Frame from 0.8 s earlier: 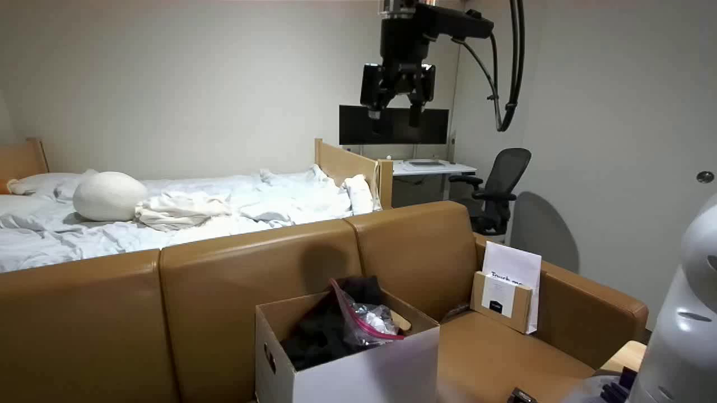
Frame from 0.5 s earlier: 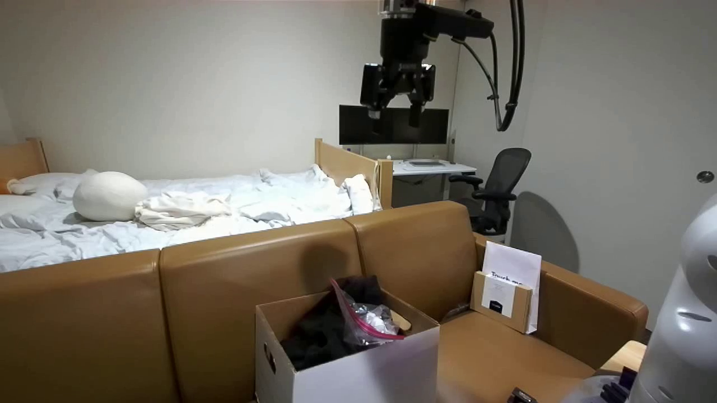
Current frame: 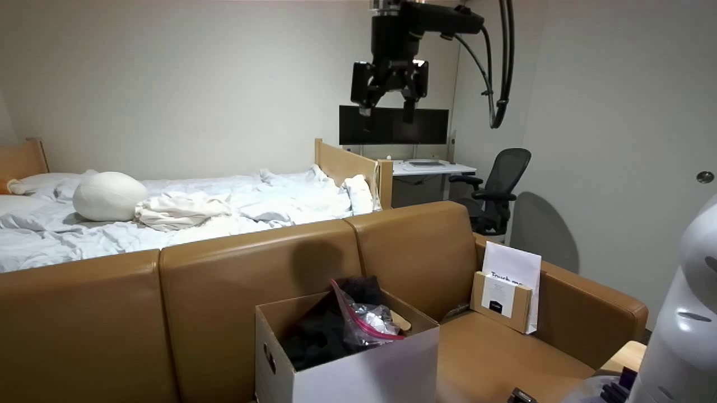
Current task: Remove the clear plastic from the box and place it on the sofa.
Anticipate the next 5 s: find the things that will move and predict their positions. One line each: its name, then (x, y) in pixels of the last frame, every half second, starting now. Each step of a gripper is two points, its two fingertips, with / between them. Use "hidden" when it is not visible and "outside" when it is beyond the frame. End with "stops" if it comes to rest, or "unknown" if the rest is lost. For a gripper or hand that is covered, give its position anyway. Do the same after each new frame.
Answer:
clear plastic zip bag with pink seal: (365, 319) (365, 319) (365, 319) (365, 319) (366, 320) (365, 320) (360, 309) (353, 287) (345, 266) (392, 221) (437, 217)
gripper: (407, 123)/(371, 130) (367, 157)/(328, 165) (359, 204)/(320, 209) (357, 231)/(320, 238) (354, 301)/(320, 308) (356, 308)/(338, 312) (341, 312)/(338, 313) (353, 286)/(352, 286) (353, 220)/(352, 220) (401, 175)/(400, 175) (448, 185)/(448, 185)

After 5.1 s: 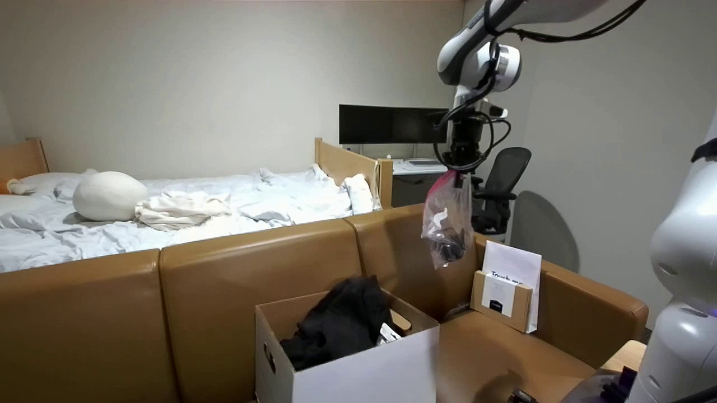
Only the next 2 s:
clear plastic zip bag with pink seal: (448, 218) (444, 303) (434, 336) (425, 345) (422, 344)
gripper: (458, 189)/(458, 189) (460, 189)/(454, 185) (447, 188)/(433, 176) (417, 213)/(391, 197) (405, 256)/(370, 240)

